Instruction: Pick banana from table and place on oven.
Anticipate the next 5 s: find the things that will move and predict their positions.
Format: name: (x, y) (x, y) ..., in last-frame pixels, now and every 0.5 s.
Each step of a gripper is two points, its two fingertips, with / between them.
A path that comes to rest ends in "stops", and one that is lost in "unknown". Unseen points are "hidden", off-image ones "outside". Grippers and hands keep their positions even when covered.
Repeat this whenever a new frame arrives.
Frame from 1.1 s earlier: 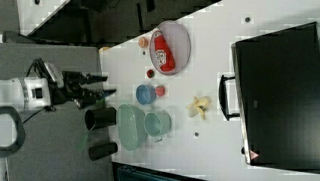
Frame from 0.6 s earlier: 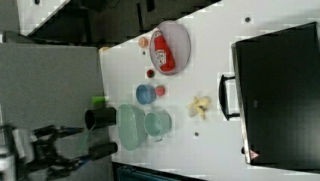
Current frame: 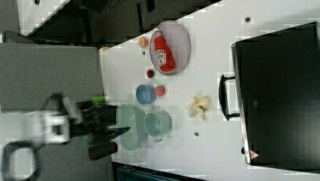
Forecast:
peeled toy banana: (199, 107) (199, 107) (199, 107) (198, 107) (197, 107) (195, 103) (194, 100) stops
black two-finger gripper: (118, 107)/(130, 128) (144, 100)/(156, 119) (170, 93)/(182, 109) (182, 97)/(191, 109) (190, 104)/(195, 112) (180, 100)/(184, 105) (161, 97)/(164, 101) (142, 102)/(145, 108) (163, 95)/(168, 102) (208, 108)/(207, 114) (244, 120)/(231, 126)

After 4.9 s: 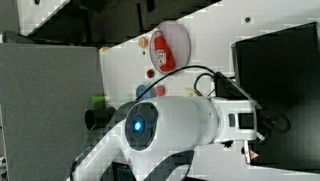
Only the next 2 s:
black two-finger gripper: (245, 120)/(240, 125) (241, 118)/(200, 128) (203, 113)/(161, 130) (138, 105)/(122, 131) (94, 99)/(95, 131)

